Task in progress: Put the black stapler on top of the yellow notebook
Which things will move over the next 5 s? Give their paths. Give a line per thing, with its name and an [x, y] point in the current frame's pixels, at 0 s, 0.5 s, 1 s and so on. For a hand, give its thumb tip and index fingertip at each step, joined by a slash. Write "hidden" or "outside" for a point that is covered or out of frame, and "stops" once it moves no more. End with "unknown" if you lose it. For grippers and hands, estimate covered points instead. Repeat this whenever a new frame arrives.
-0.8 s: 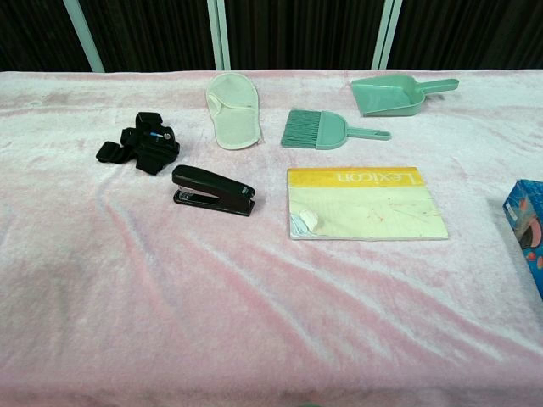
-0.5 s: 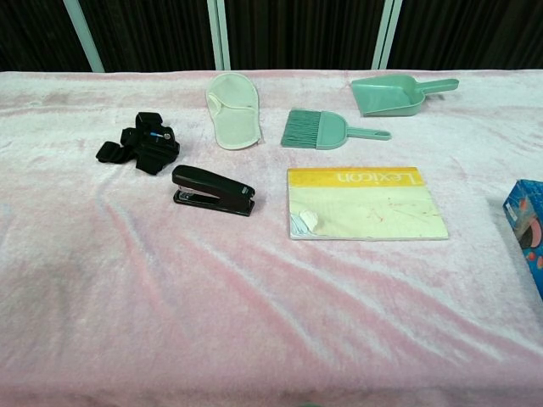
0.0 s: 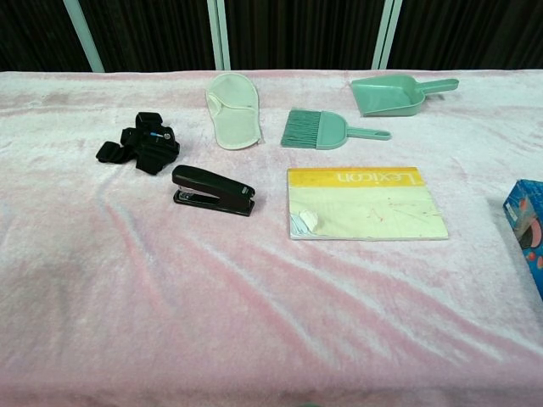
black stapler: [214, 191] [214, 191] [214, 191] [214, 191] [214, 191] [214, 191] [214, 191] [222, 174] [261, 142] [320, 154] [335, 169]
robot hand: outside outside outside [116, 133]/[173, 75] [166, 160]/[207, 113] [206, 191]/[229, 160] [210, 194]/[219, 174] [218, 176]/[222, 159] [259, 142]/[261, 123] [322, 156]/[320, 136] [337, 174]/[336, 152]

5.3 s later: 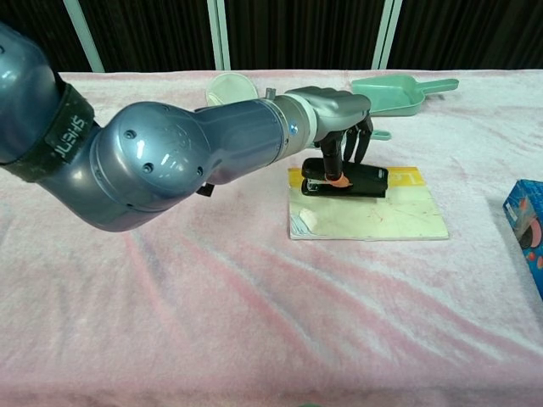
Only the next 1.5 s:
robot hand: [347, 184]/[346, 162] [349, 184]/[376, 127] [244, 114]/[286, 58] outside

